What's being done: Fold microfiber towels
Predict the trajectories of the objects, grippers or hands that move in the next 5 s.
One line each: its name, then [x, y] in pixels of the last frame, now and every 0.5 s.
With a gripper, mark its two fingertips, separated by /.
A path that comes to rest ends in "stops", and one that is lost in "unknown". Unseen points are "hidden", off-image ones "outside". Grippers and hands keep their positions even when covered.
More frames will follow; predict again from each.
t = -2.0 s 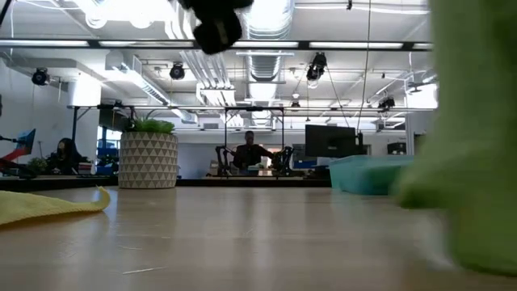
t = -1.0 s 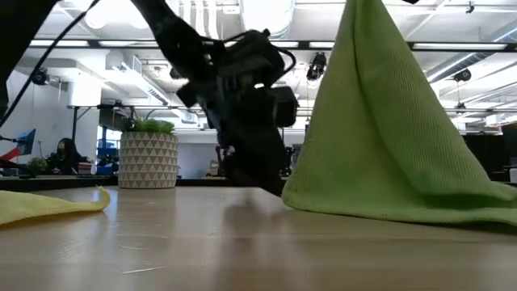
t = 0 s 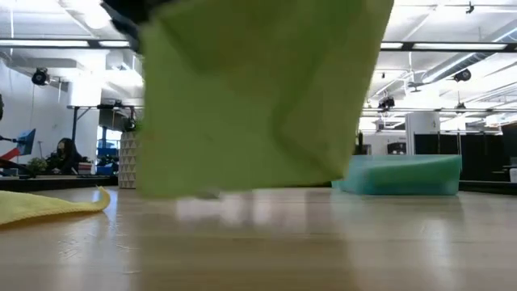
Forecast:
green microfiber towel: [254, 87] [297, 162] [338, 214] [351, 203] [351, 207] [343, 208] [315, 203] [327, 205] [327, 205] [354, 216] [359, 218]
robot's left gripper: [148, 28]/[148, 28] [185, 134]/[185, 134] [233, 164]/[233, 164] [240, 156]/[241, 153] [209, 145]/[210, 130] [188, 181]/[188, 181] [119, 201]/[119, 201] [176, 119]/[176, 119] [261, 155]/[261, 155] [288, 119]/[288, 119] [289, 169]/[289, 169]
robot's right gripper: outside [456, 90]/[456, 90] [463, 175]/[463, 175] [478, 164]/[479, 162] [393, 78]/[392, 91] [432, 204]/[432, 204] [442, 210]/[442, 210] [418, 145]/[418, 145] [423, 203]/[423, 203] outside outside

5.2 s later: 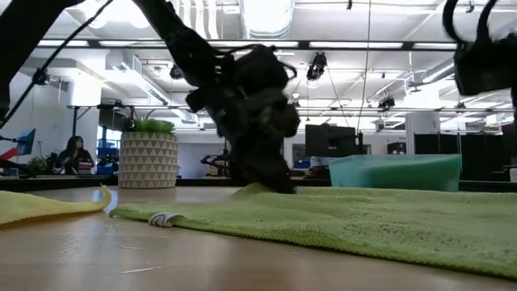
green microfiber towel: [359, 218] [346, 215] [339, 213] [331, 209] [323, 205] [315, 191] [319, 210] stops
robot's left gripper: [289, 191]/[289, 191] [266, 178]/[266, 178] [258, 99]/[258, 99] [209, 121]/[209, 121] [205, 121]/[205, 121] [214, 116]/[214, 115] [234, 104]/[234, 104] [248, 85]/[248, 85] [240, 143]/[247, 127] [253, 187]/[282, 144] [263, 210]/[297, 173]
robot's right gripper: outside [456, 195]/[456, 195] [333, 122]/[333, 123] [291, 173]/[293, 180] [284, 158]/[284, 158] [371, 169]/[371, 169] [378, 134]/[372, 141] [402, 96]/[399, 111] [440, 83]/[437, 93] [448, 83]/[446, 93] [451, 81]/[448, 91]

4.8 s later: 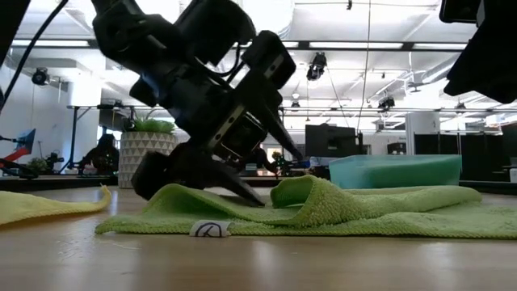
green microfiber towel: [319, 210] [319, 210] [319, 210] [319, 205] [324, 206] [328, 208] [332, 211] [335, 213] [335, 213] [328, 215] [323, 216]
robot's left gripper: [260, 207]/[294, 168] [266, 214]/[299, 179] [282, 200]/[287, 195] [299, 150]/[299, 150] [269, 135]/[269, 135] [242, 156]/[242, 156] [237, 161]/[240, 157] [223, 158]/[212, 143] [219, 174]/[206, 163] [169, 216]/[158, 205] [107, 18]/outside
robot's right gripper: [451, 81]/[448, 91] [451, 81]/[449, 91] [451, 80]/[449, 90] [484, 93]/[480, 104] outside outside outside [442, 101]/[442, 110] [443, 107]/[443, 115] [480, 102]/[477, 112] outside

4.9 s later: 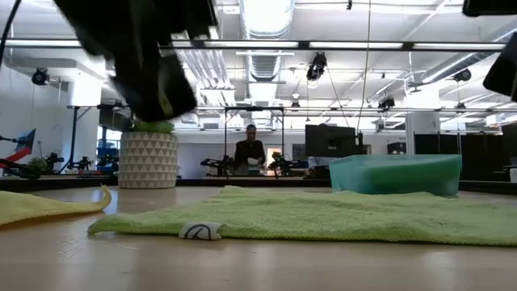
green microfiber towel: [323, 216] [323, 216] [323, 216] [323, 216] [323, 216] [325, 200] [327, 178] [287, 143] [289, 184] [308, 196] [316, 201]
robot's left gripper: [153, 93]/[139, 66] outside [143, 64]/[123, 56] [133, 137]/[100, 130] [150, 173]/[85, 166] [158, 225]/[106, 236] [145, 141]/[145, 140] [133, 41]/[132, 41] [134, 118]/[134, 118] [158, 153]/[158, 153] [168, 155]/[168, 155]
robot's right gripper: outside outside outside outside outside outside outside outside outside [478, 148]/[478, 148] [464, 171]/[464, 171]

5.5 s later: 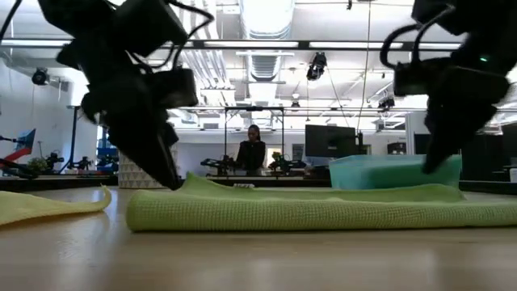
green microfiber towel: [323, 206] [323, 206] [324, 207] [322, 208] [317, 207] [319, 209] [338, 226] [366, 230] stops
robot's left gripper: [176, 185]/[173, 183] [256, 113]/[256, 105] [255, 187]/[255, 187] [220, 212]/[220, 212] [213, 129]/[213, 129] [247, 188]/[247, 188] [167, 215]/[167, 215] [175, 156]/[175, 156] [173, 102]/[173, 101] [234, 100]/[187, 99] [226, 210]/[165, 228]
robot's right gripper: [426, 171]/[425, 172] [427, 100]/[420, 115] [435, 204]/[432, 205] [403, 188]/[402, 189] [476, 133]/[473, 135] [507, 222]/[507, 222] [434, 211]/[434, 211] [400, 160]/[400, 160] [491, 33]/[488, 36] outside outside/[462, 154]

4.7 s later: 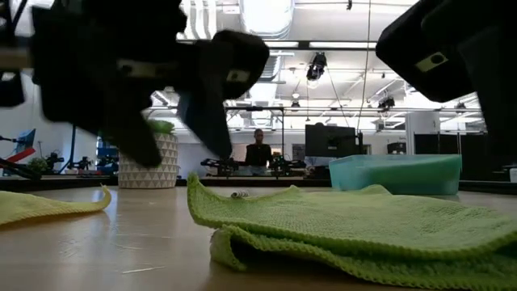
green microfiber towel: [368, 230] [368, 230] [368, 231] [377, 233] [385, 233] [384, 214] [368, 160] [356, 146] [347, 167] [337, 174] [326, 181]
robot's left gripper: [227, 148]/[171, 155] [232, 216]/[164, 238] [234, 219]/[162, 243] [269, 212]/[209, 234] outside [258, 193]/[257, 193] [215, 27]/[213, 26] [271, 94]/[270, 94] [280, 125]/[280, 125] [276, 148]/[276, 148] [275, 150]/[275, 150]
robot's right gripper: outside outside/[475, 186] outside/[505, 236] outside outside outside outside outside [422, 127]/[422, 127] [393, 158]/[393, 158] [390, 153]/[390, 153]

